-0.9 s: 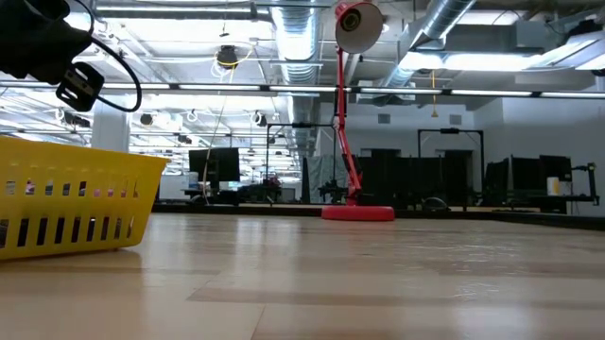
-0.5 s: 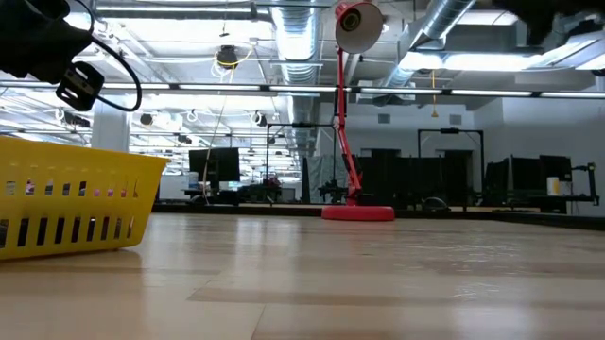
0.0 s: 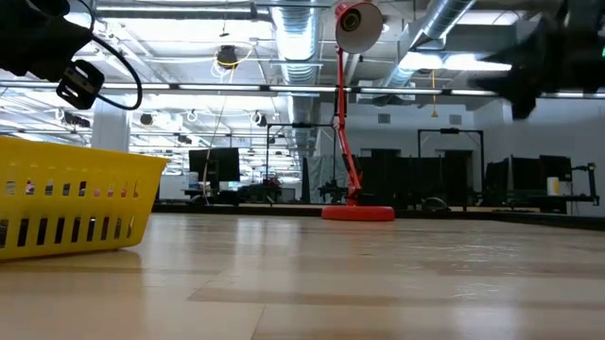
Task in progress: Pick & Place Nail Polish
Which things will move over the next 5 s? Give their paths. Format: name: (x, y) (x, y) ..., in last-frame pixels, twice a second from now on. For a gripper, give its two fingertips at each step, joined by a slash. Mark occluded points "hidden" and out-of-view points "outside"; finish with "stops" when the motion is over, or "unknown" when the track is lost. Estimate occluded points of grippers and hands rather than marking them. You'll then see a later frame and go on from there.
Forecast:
robot's right gripper: (474, 54)/(468, 73) (472, 67)/(466, 86) stops

